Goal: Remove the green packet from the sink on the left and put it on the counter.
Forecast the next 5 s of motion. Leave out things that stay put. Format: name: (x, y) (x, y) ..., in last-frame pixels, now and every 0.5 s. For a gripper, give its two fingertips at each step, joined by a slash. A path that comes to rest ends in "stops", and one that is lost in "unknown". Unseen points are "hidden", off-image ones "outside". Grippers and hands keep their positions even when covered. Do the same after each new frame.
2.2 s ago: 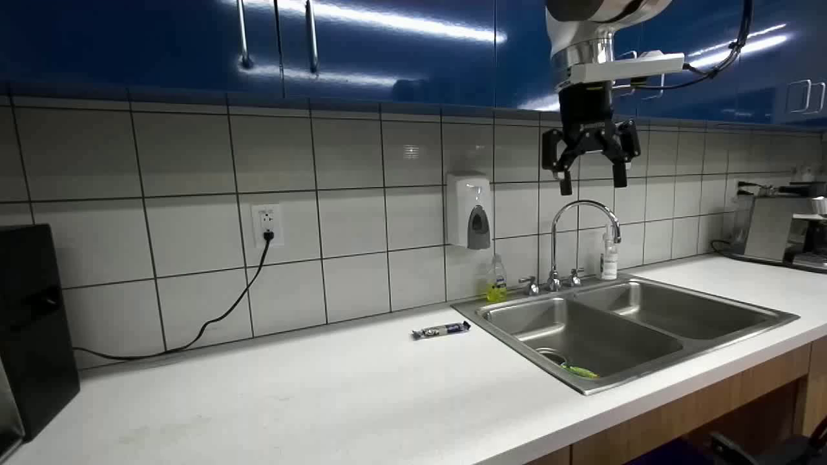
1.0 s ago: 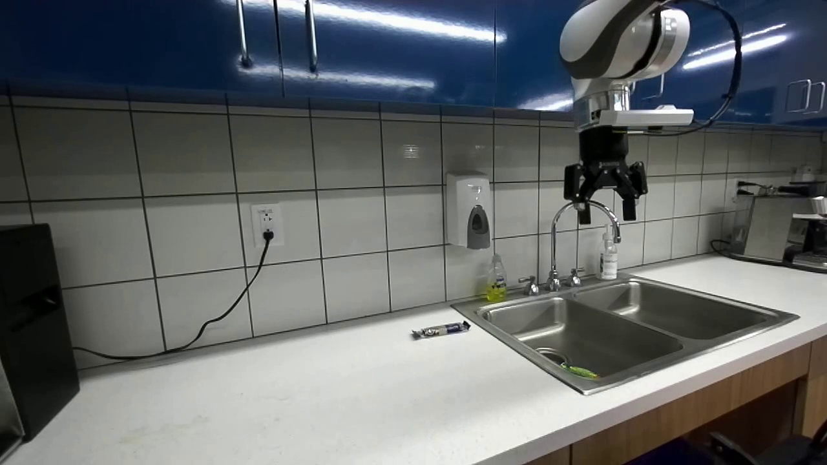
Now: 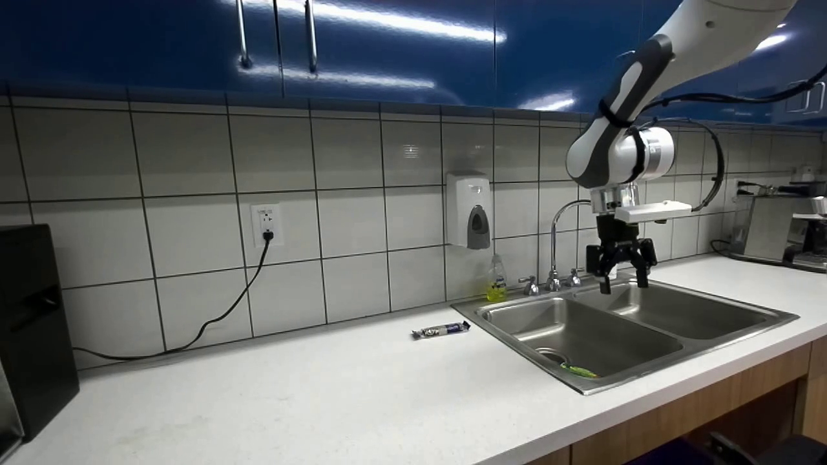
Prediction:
gripper: (641, 286)/(609, 293) (626, 308)/(597, 315) (617, 321)/(590, 329) (617, 324)/(590, 332) (624, 335)/(597, 344) (630, 339)/(604, 349) (608, 346)/(586, 357) (600, 363)/(581, 375) (598, 367)/(582, 381) (587, 365)/(571, 379) (587, 371)/(573, 385)

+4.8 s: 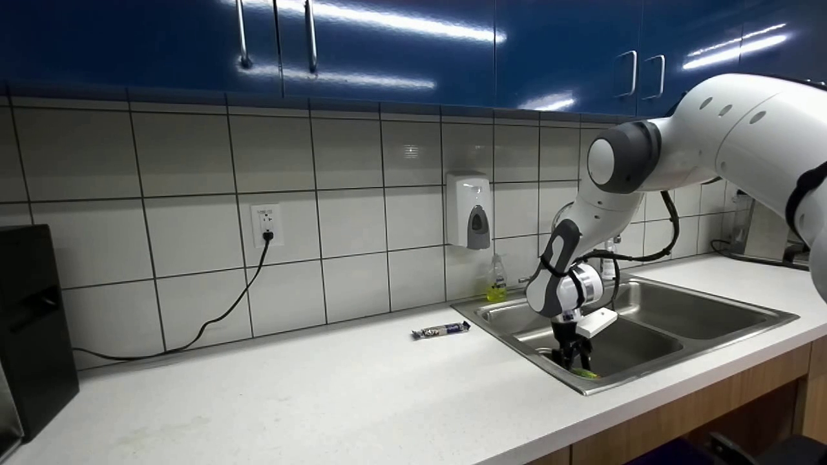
green snack packet: (581, 375) (581, 375) (581, 375) (581, 375) (581, 375) (581, 375) (582, 375) (582, 375) (581, 369) (576, 354) (572, 336)
gripper: (586, 370)/(572, 385) (589, 371)/(577, 386) (597, 364)/(586, 378) (596, 362)/(585, 377) (594, 363)/(584, 378) (594, 367)/(584, 382) (593, 368)/(583, 382) (591, 374)/(584, 384) (590, 378)/(585, 384) (585, 365)/(579, 371) (576, 335)/(569, 340)

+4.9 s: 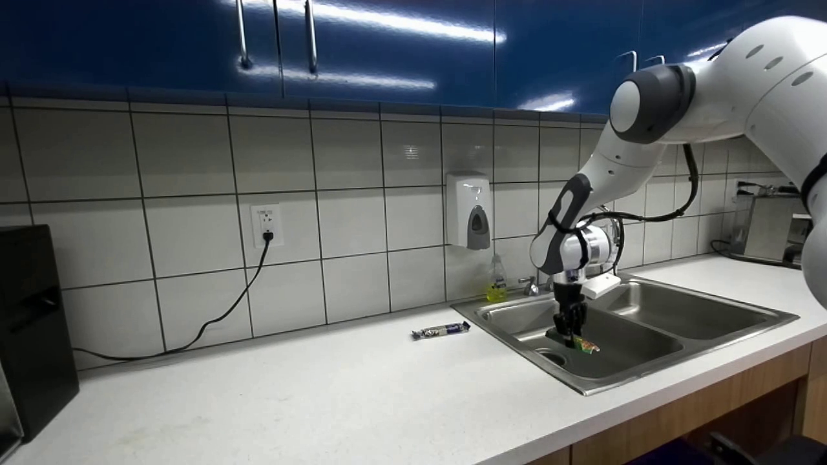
green snack packet: (572, 341) (569, 326) (561, 327) (544, 347) (526, 368) (514, 382) stops
gripper: (577, 341)/(571, 347) (574, 324)/(568, 330) (564, 324)/(559, 331) (537, 347)/(535, 357) (518, 369)/(517, 380) (519, 379)/(518, 391) (517, 369)/(514, 392) (512, 346)/(504, 370) (526, 335)/(508, 355) (547, 322)/(516, 336) (569, 314)/(529, 324)

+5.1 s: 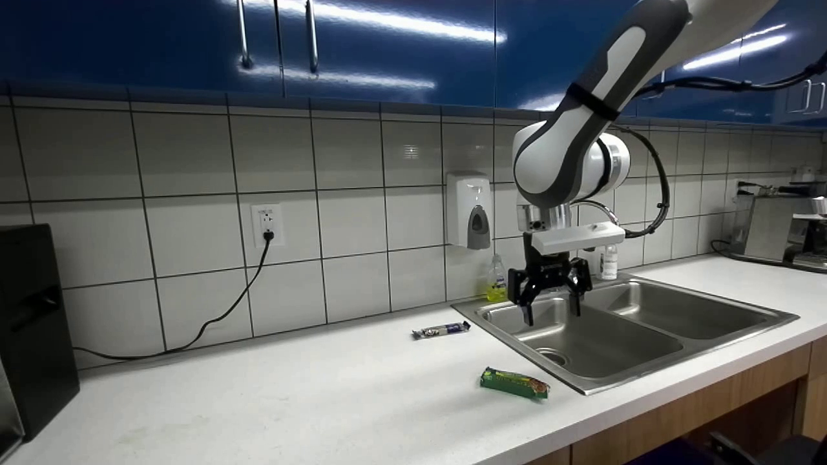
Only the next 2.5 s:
gripper: (572, 314)/(531, 324) (588, 312)/(544, 321) stops

